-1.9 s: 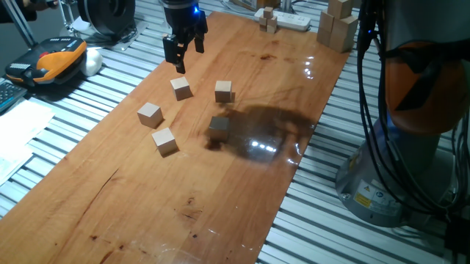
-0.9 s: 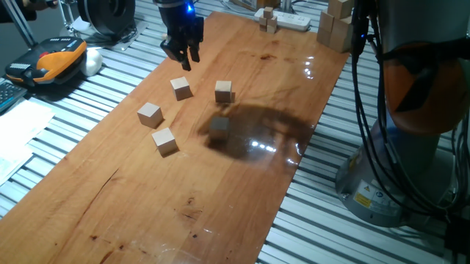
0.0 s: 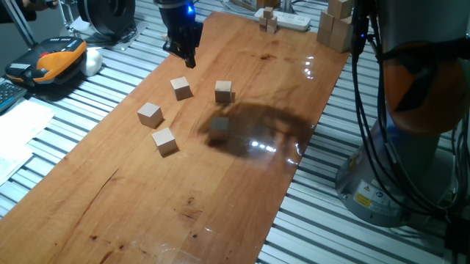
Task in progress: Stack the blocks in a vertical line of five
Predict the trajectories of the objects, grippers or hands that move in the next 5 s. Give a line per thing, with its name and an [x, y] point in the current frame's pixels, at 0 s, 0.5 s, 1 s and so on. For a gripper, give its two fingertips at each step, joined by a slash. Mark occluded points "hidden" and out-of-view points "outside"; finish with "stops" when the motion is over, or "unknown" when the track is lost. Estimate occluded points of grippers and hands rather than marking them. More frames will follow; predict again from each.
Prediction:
gripper: [191, 66]/[191, 66] [191, 65]/[191, 65] [190, 66]/[190, 66] [190, 66]/[190, 66] [189, 68]/[189, 68] [180, 74]/[180, 74] [164, 86]/[164, 86] [154, 96]/[154, 96] [150, 102]/[150, 102] [148, 105]/[148, 105] [149, 107]/[149, 107]

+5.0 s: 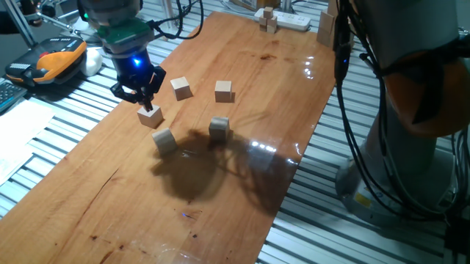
gripper: [149, 107]/[149, 107] [145, 110]/[153, 106] [137, 113]/[160, 103] [134, 117]/[166, 102] [140, 118]/[165, 106] [144, 118]/[168, 107] stops

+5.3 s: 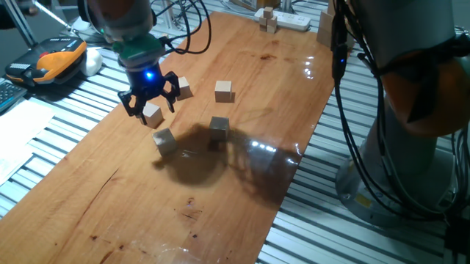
gripper: [146, 121]/[170, 110] [150, 121]/[167, 113] [151, 121]/[167, 112] [150, 121]/[166, 112] [150, 121]/[166, 112] [150, 121]/[166, 112] [148, 122]/[164, 113] [143, 125]/[166, 113] [142, 132]/[165, 120] [143, 132]/[165, 121] [141, 134]/[169, 120]

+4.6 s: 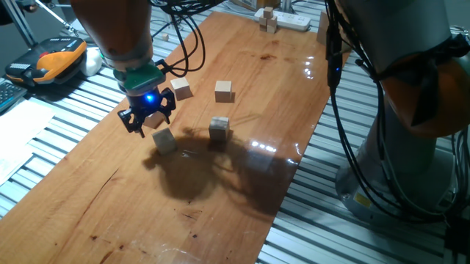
gripper: [143, 133]/[165, 121] [141, 135]/[169, 120] [141, 137]/[170, 122] [142, 141]/[171, 126] [148, 142]/[171, 130] [151, 144]/[172, 133] [151, 144]/[172, 133] [151, 143]/[173, 132] [151, 143]/[173, 132] [152, 143]/[173, 133] [155, 142]/[171, 134]

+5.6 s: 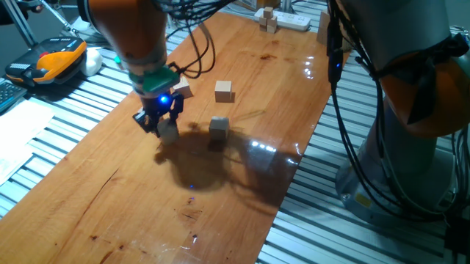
light wooden cube: [167, 131] [177, 124] [181, 120] [182, 116] [187, 108] [193, 99] [198, 92] [203, 89] [205, 87] [207, 85] [209, 83]
gripper: [156, 135]/[171, 126] [166, 126]/[179, 117] [173, 122]/[185, 112] [172, 119]/[186, 111] [178, 109]/[190, 100] [187, 101]/[197, 91] [193, 95]/[200, 85] [199, 94]/[202, 84] [197, 91]/[204, 81] [197, 89]/[206, 79] [202, 85]/[213, 76]

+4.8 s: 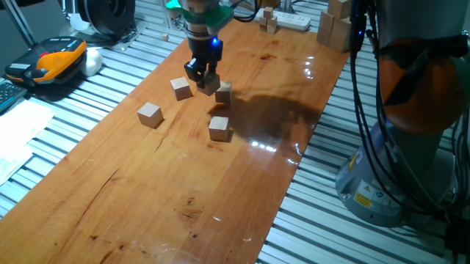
gripper: [201, 85]/[211, 76] [203, 85]/[215, 76] [204, 84]/[218, 77] [204, 83]/[219, 77] [208, 82]/[224, 78] [209, 82]/[225, 80] [205, 81]/[221, 79] stops

